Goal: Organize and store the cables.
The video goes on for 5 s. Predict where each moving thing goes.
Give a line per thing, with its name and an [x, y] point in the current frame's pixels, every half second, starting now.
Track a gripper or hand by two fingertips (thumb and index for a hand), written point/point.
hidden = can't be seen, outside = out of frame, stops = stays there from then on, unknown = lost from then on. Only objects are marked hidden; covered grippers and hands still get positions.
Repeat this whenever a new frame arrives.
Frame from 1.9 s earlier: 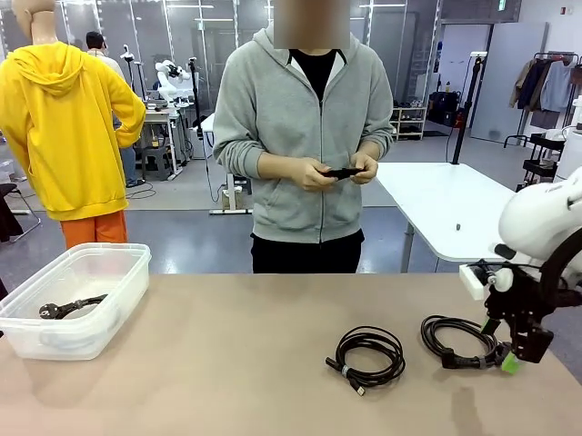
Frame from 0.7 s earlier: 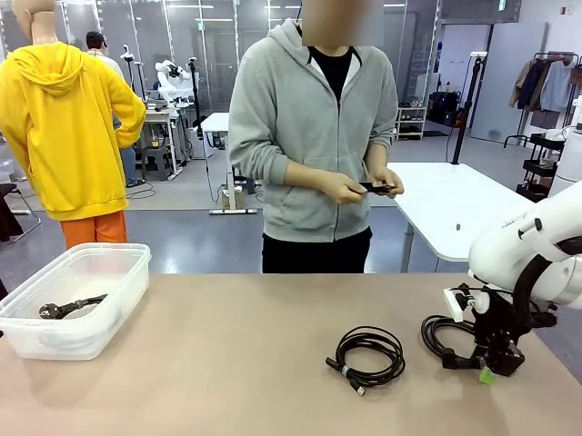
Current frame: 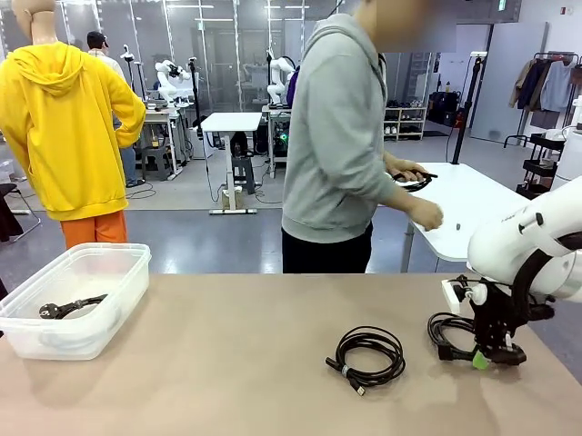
coiled black power cable: [473, 341] [458, 302] [388, 311] [317, 320] [292, 341] [284, 356] stops
tightly coiled black USB cable: [412, 182] [397, 184] hidden hidden hidden [341, 162] [316, 163] [314, 166] [311, 169] [314, 170] [327, 174]
small grey cable tie: [458, 227] hidden hidden hidden hidden hidden hidden hidden hidden hidden [346, 161]
hand on the left: [440, 217]/[437, 226] [457, 224]/[464, 229] [416, 195]/[422, 200] [375, 165]/[379, 172] [357, 151]/[361, 160] [343, 144]/[349, 155] [323, 145]/[335, 153] [315, 149]/[328, 150] [313, 156]/[331, 157] [317, 157]/[335, 161] [330, 163]/[337, 158]
hand on the right: [417, 175]/[427, 173] [402, 175]/[411, 179] [399, 164]/[403, 169] [395, 152]/[395, 160] [378, 142]/[375, 149] [355, 137]/[350, 144] [335, 140]/[329, 148] [331, 142]/[328, 150] [329, 149]/[329, 158] [334, 151]/[333, 160] [350, 155]/[348, 166]
robot's left gripper: outside outside outside outside outside outside outside outside [67, 287]/[87, 245] [167, 301]/[178, 258] [227, 307]/[233, 264]
robot's right gripper: [475, 358]/[477, 364] [459, 320]/[461, 326] [386, 319]/[387, 325] [309, 335]/[309, 340] [283, 363]/[283, 373] [282, 348]/[280, 373] [296, 320]/[291, 350] [355, 308]/[355, 342] [468, 293]/[479, 326] outside outside

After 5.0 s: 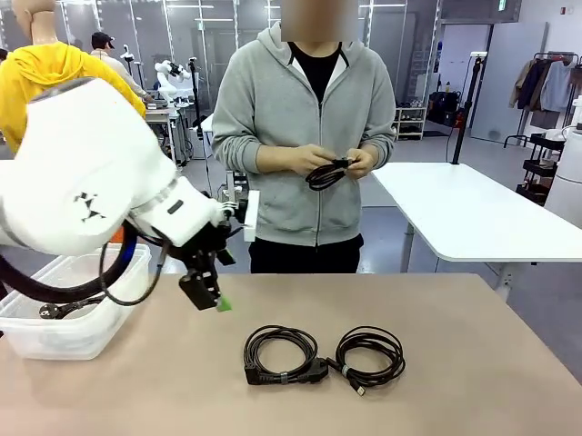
coiled black power cable: [284, 356] [284, 356] [284, 356] [284, 356] [284, 356] [284, 356] [284, 358] [284, 360] [284, 356] [288, 328] [285, 307]
tightly coiled black USB cable: [327, 174] [326, 173] [326, 172] [325, 171] [324, 171] [323, 171] [325, 167] [328, 161] stops
small grey cable tie: [346, 161] [344, 161] [342, 161] [340, 162] [337, 158] [334, 155] [332, 147] [330, 137] [329, 130] stops
hand on the left: [330, 163]/[337, 158] [328, 164]/[338, 158] [326, 165]/[339, 159] [324, 165]/[339, 159] [325, 161]/[337, 154] [327, 157]/[334, 150] [326, 148]/[332, 141] [325, 139]/[331, 131] [325, 132]/[330, 124] [329, 138]/[332, 129] [327, 140]/[332, 130]
hand on the right: [350, 155]/[348, 166] [349, 156]/[346, 167] [348, 156]/[344, 167] [346, 156]/[342, 167] [342, 154]/[339, 163] [337, 151]/[335, 160] [335, 142]/[333, 151] [332, 131]/[330, 141] [331, 123]/[329, 133] [335, 127]/[333, 137] [335, 128]/[334, 137]
robot's left gripper: [227, 307]/[233, 264] [257, 331]/[256, 289] [274, 361]/[271, 319] [281, 379]/[278, 341] [279, 391]/[276, 353] [282, 392]/[277, 356] [285, 396]/[280, 364] [286, 392]/[281, 370] [286, 385]/[285, 379] [286, 353]/[286, 348] [279, 303]/[279, 299]

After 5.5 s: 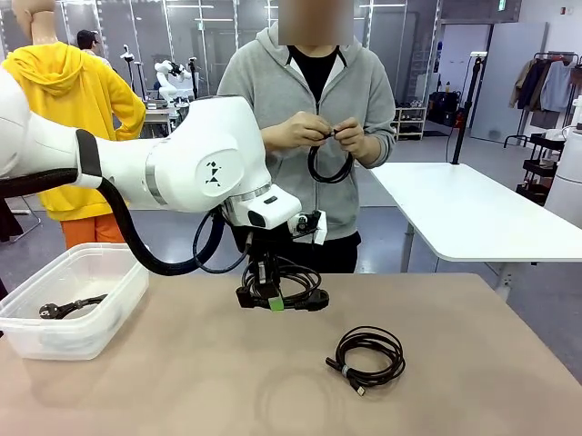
coiled black power cable: [282, 287] [218, 251] [167, 248] [118, 252] [78, 261] [75, 288] [74, 303] stops
tightly coiled black USB cable: [330, 158] [326, 165] [320, 185] [315, 208] [310, 230] [310, 247] [303, 276] [288, 308] [280, 317] stops
small grey cable tie: [332, 133] [333, 146] [319, 175] [302, 207] [289, 236] [292, 256] [290, 287] [276, 320] [265, 328] stops
hand on the left: [324, 141]/[330, 131] [327, 152]/[332, 143] [316, 175]/[318, 173] [303, 200]/[300, 208] [293, 223]/[286, 237] [298, 237]/[289, 247] [292, 260]/[281, 267] [274, 288]/[263, 291] [272, 292]/[264, 295] [278, 282]/[275, 289] [286, 273]/[280, 283]
hand on the right: [335, 128]/[335, 136] [334, 142]/[335, 149] [333, 167]/[335, 175] [332, 195]/[337, 203] [329, 220]/[335, 229] [320, 233]/[325, 243] [332, 249]/[335, 258] [371, 261]/[371, 269] [372, 259]/[372, 269] [352, 254]/[353, 264] [355, 243]/[358, 254]
robot's left gripper: [279, 307]/[279, 302] [218, 269]/[220, 264] [115, 260]/[119, 255] [49, 264]/[55, 259] [66, 286]/[70, 281] [63, 313]/[69, 304] [61, 319]/[76, 295] [56, 315]/[73, 289] stops

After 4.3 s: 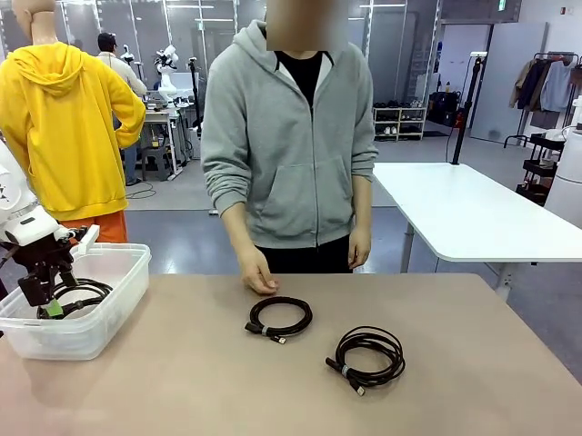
hand on the left: [275, 285]/[273, 292] [283, 277]/[278, 285] [267, 271]/[260, 281] [251, 264]/[246, 276] [280, 256]/[276, 268] [289, 254]/[286, 267] [265, 254]/[262, 265] [236, 256]/[232, 267] [215, 260]/[212, 272] [226, 262]/[224, 272] [240, 262]/[236, 272]
hand on the right: [351, 258]/[351, 268] [354, 247]/[356, 258] [357, 247]/[359, 257] [362, 259]/[363, 268] [372, 264]/[375, 273] [377, 263]/[378, 273] [352, 262]/[355, 272] [326, 261]/[330, 271] [308, 261]/[312, 271] [318, 258]/[321, 268] [329, 259]/[332, 269]
robot's left gripper: [57, 313]/[73, 287] [57, 313]/[73, 287] [57, 312]/[73, 285] [48, 279]/[60, 254] [13, 262]/[20, 239] outside outside stops
robot's right gripper: outside outside outside outside outside outside [522, 324]/[538, 352] [430, 329]/[429, 356] [377, 350]/[365, 378] [367, 374]/[350, 403] [364, 357]/[346, 383]

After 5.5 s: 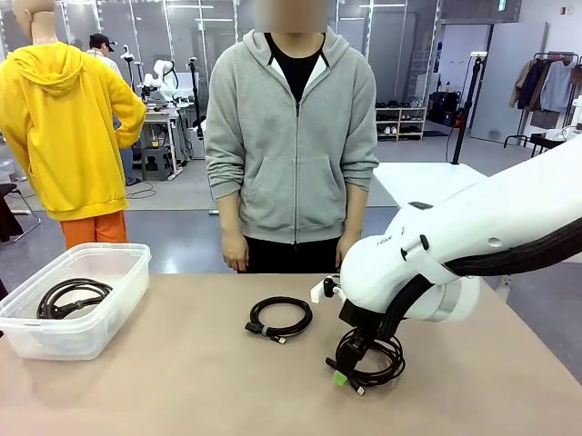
loosely coiled black USB cable: [368, 359] [368, 358] [364, 356] [360, 354] [357, 351] [351, 340] [320, 325] [260, 349] [232, 366] [229, 371] [229, 371]
hand on the left: [247, 260]/[244, 271] [254, 259]/[250, 270] [258, 260]/[255, 271] [256, 259]/[252, 270] [253, 259]/[249, 270] [250, 259]/[246, 270] [248, 259]/[245, 270] [248, 259]/[245, 270] [249, 259]/[245, 270] [255, 259]/[251, 270] [264, 260]/[260, 271]
hand on the right: [337, 261]/[340, 271] [343, 257]/[346, 268] [346, 256]/[349, 267] [344, 256]/[347, 267] [341, 256]/[344, 267] [338, 257]/[342, 268] [338, 259]/[340, 270] [338, 259]/[341, 270] [339, 259]/[342, 270] [345, 259]/[348, 270] [352, 260]/[355, 271]
robot's right gripper: [357, 357]/[339, 381] [344, 376]/[343, 377] [345, 371]/[342, 374] [343, 371]/[340, 376] [344, 371]/[340, 376] [343, 358]/[339, 363] [303, 338]/[299, 344] [244, 361]/[242, 367] [223, 392]/[219, 403] [225, 369]/[216, 398] [263, 326]/[253, 362]

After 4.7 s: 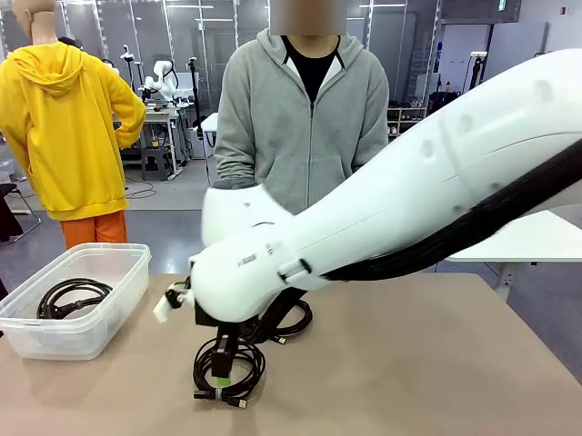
hand on the left: [258, 260]/[255, 271] [267, 261]/[264, 271] [267, 261]/[264, 272] [255, 259]/[251, 270] [246, 260]/[243, 271] [243, 261]/[240, 272] [245, 261]/[241, 272] [248, 261]/[244, 272] [247, 261]/[243, 272] stops
hand on the right: [348, 260]/[351, 271] [355, 261]/[358, 271] [355, 263]/[357, 272] [343, 263]/[346, 272] [334, 263]/[338, 272] [331, 262]/[334, 272] [332, 261]/[335, 271] [334, 260]/[337, 270] [333, 260]/[336, 270] stops
robot's left gripper: outside outside/[22, 255] [44, 341]/[90, 305] [112, 367]/[156, 333] [160, 383]/[194, 348] [167, 383]/[198, 346] [168, 384]/[198, 347] [194, 402]/[213, 363] [205, 410]/[215, 371] [216, 404]/[222, 380] [222, 395]/[225, 386]
robot's right gripper: [233, 354]/[223, 385] [293, 314]/[285, 351] [369, 282]/[365, 317] [438, 260]/[433, 289] [498, 276]/[498, 306] [511, 289]/[514, 322] stops

